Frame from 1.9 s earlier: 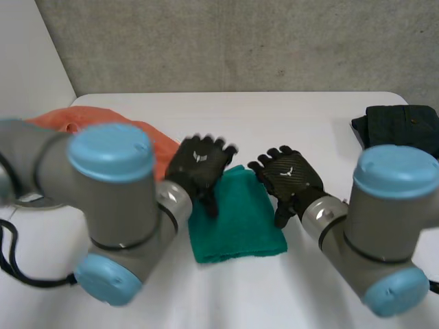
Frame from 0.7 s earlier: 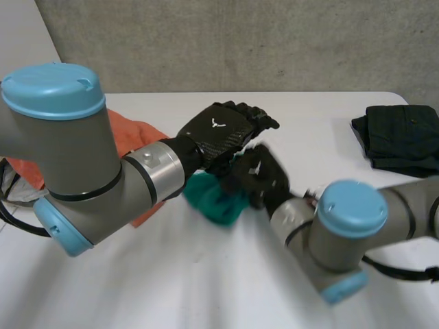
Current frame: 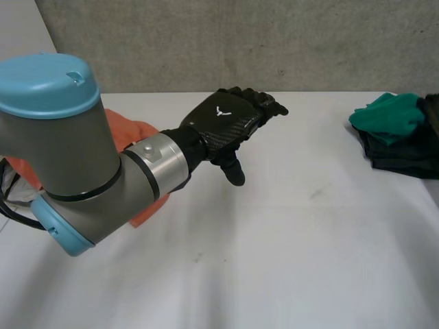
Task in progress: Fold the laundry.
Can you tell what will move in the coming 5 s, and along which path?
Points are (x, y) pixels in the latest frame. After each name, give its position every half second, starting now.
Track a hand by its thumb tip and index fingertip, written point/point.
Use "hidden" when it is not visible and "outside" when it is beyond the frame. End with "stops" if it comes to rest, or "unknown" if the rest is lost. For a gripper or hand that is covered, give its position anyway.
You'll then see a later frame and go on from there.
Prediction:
green cloth: (391, 119) (406, 124) (405, 127) stops
orange towel: (108, 156) (108, 156) (108, 156) (108, 156) (127, 122) (179, 162) (221, 193) (221, 192) (223, 178) (235, 168) (250, 161)
left robot hand: (239, 182)/(286, 112) (253, 191)/(305, 118) (259, 182)/(313, 104) (90, 146)/(110, 92) (136, 101)/(149, 67) (142, 146)/(160, 99) (132, 183)/(155, 133) (122, 177)/(145, 145) (110, 120)/(129, 84) (111, 116)/(125, 82) (116, 129)/(125, 98)
right robot hand: (422, 130)/(416, 104) (436, 151)/(429, 129) outside (355, 150)/(332, 82) (359, 187)/(338, 123) (334, 229)/(309, 164) (305, 271)/(277, 203) (288, 272)/(262, 213) (330, 191)/(307, 150) (351, 144)/(330, 107) (364, 110)/(345, 72)

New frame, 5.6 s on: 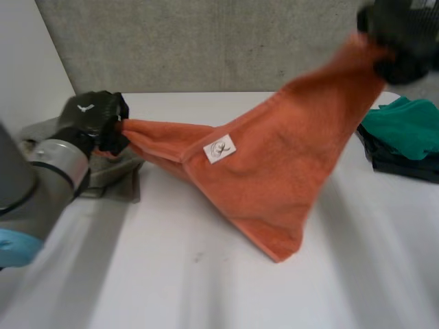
orange towel: (268, 152) (258, 153) (249, 154) (240, 155) (245, 158) (250, 162) (248, 168) (243, 175) (245, 121) (251, 62) (256, 145)
left robot hand: (122, 144)/(126, 118) (126, 145)/(131, 121) (130, 145)/(136, 124) (134, 146)/(141, 127) (134, 146)/(139, 126) (133, 146)/(138, 125) (117, 135)/(122, 113) (96, 122)/(103, 98) (94, 91)/(100, 66) (104, 72)/(110, 47) (109, 152)/(121, 127)
right robot hand: (379, 70)/(362, 31) (369, 113)/(353, 72) (358, 155)/(343, 114) (348, 198)/(334, 156) (354, 205)/(343, 161) (360, 212)/(353, 166) (388, 170)/(380, 130) (422, 115)/(411, 84) (423, 70)/(416, 45) (407, 57)/(404, 32) (408, 136)/(391, 109)

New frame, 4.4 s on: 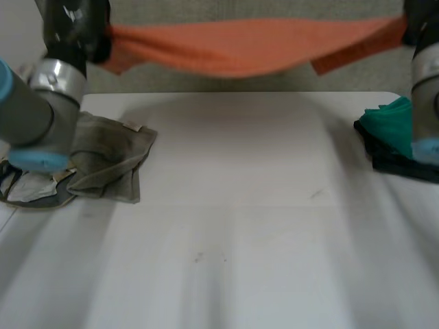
orange towel: (250, 45) (255, 128) (259, 211) (247, 206) (235, 202) (230, 186) (230, 189) (235, 196) (241, 203) (244, 209) (236, 211)
left robot hand: (103, 56)/(108, 31) (108, 136)/(119, 111) (114, 217)/(130, 192) (120, 210)/(138, 171) (127, 204)/(145, 149) (115, 157)/(121, 134) (108, 180)/(114, 132) (107, 181)/(114, 129) (106, 182)/(114, 127) (109, 183)/(118, 125) (124, 185)/(136, 125)
right robot hand: (407, 41)/(406, 17) (407, 120)/(393, 94) (408, 199)/(381, 170) (385, 198)/(358, 157) (362, 196)/(335, 145) (375, 217)/(348, 164) (381, 217)/(355, 164) (318, 227)/(288, 182) (255, 237)/(220, 200) (204, 246)/(166, 214) (204, 253)/(164, 216)

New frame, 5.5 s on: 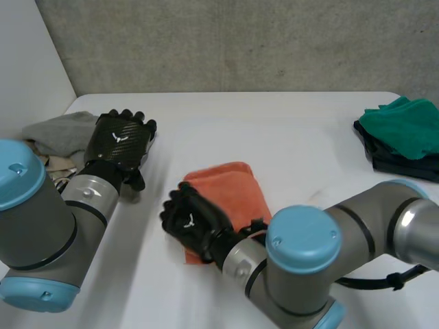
green cloth: (405, 127) (405, 127) (405, 127) (405, 127) (405, 127) (405, 127) (405, 132) (406, 138) stops
orange towel: (228, 214) (230, 215) (227, 215) (224, 215) (218, 209) (274, 137) (385, 70) (416, 118) (413, 117) stops
gray towel: (96, 154) (96, 154) (96, 154) (96, 154) (96, 154) (96, 154) (96, 154) (96, 154) (96, 154) (96, 155) (114, 137)
left robot hand: (140, 188)/(154, 124) (217, 191)/(229, 130) (222, 193)/(246, 133) (227, 194)/(262, 135) (225, 195)/(262, 135) (220, 180)/(255, 117) (219, 166)/(254, 101) (229, 178)/(267, 113) (180, 149)/(209, 82) (91, 119)/(103, 68) (104, 103)/(113, 71)
right robot hand: (203, 260)/(163, 218) (277, 199)/(263, 134) (265, 231)/(241, 169) (253, 263)/(220, 203) (245, 247)/(217, 202) (301, 155)/(287, 123) (410, 80)/(409, 56) (438, 137)/(437, 119) outside (377, 146)/(361, 75) (357, 195)/(337, 130)

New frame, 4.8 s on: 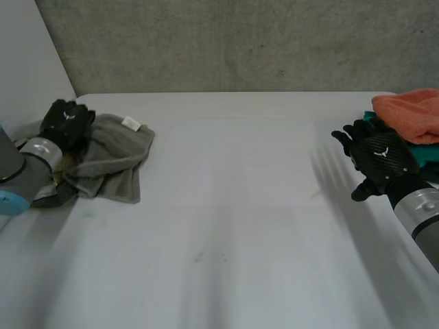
gray towel: (96, 156) (220, 170) (283, 200) (278, 197) (279, 182) (280, 168) (309, 168) (285, 134) (264, 175) (259, 193) (258, 166)
left robot hand: (84, 145)/(93, 117) (197, 146)/(211, 109) (221, 183)/(238, 128) (207, 203)/(221, 138) (226, 228)/(237, 162) (244, 252)/(252, 186) (316, 265)/(320, 199) (246, 137)/(250, 108) (170, 157)/(183, 126) (162, 192)/(183, 147) (141, 160)/(160, 127)
right robot hand: (355, 197)/(333, 134) (365, 194)/(349, 127) (363, 207)/(342, 142) (345, 182)/(322, 127) (323, 126)/(304, 85) (302, 71)/(287, 43) (322, 67)/(307, 40) (359, 80)/(347, 51) (357, 157)/(336, 127) (357, 198)/(336, 170) (367, 160)/(350, 132)

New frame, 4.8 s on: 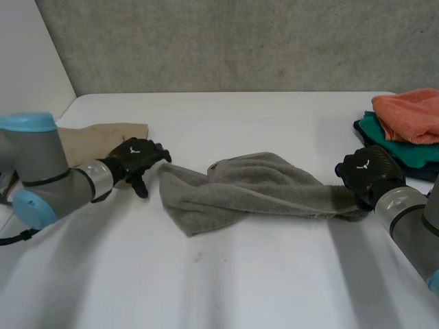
gray towel: (259, 193) (255, 126) (254, 120) (255, 153) (255, 168) (255, 168) (252, 165) (253, 155) (255, 144) (250, 99) (245, 139)
left robot hand: (144, 195)/(169, 160) (135, 106)/(147, 79) (130, 95)/(136, 72) (128, 136)/(134, 113) (128, 155)/(135, 133) (130, 157)/(136, 135) (129, 156)/(135, 134) (124, 136)/(132, 115) (119, 110)/(130, 91) (112, 103)/(120, 80) (110, 165)/(120, 139)
right robot hand: (360, 204)/(339, 175) (378, 94)/(366, 67) (377, 95)/(367, 64) (363, 172)/(351, 130) (368, 231)/(350, 184) (356, 233)/(341, 197) (349, 211)/(339, 192) (371, 149)/(361, 129) (400, 77)/(388, 53) (390, 85)/(379, 60) (371, 164)/(359, 138)

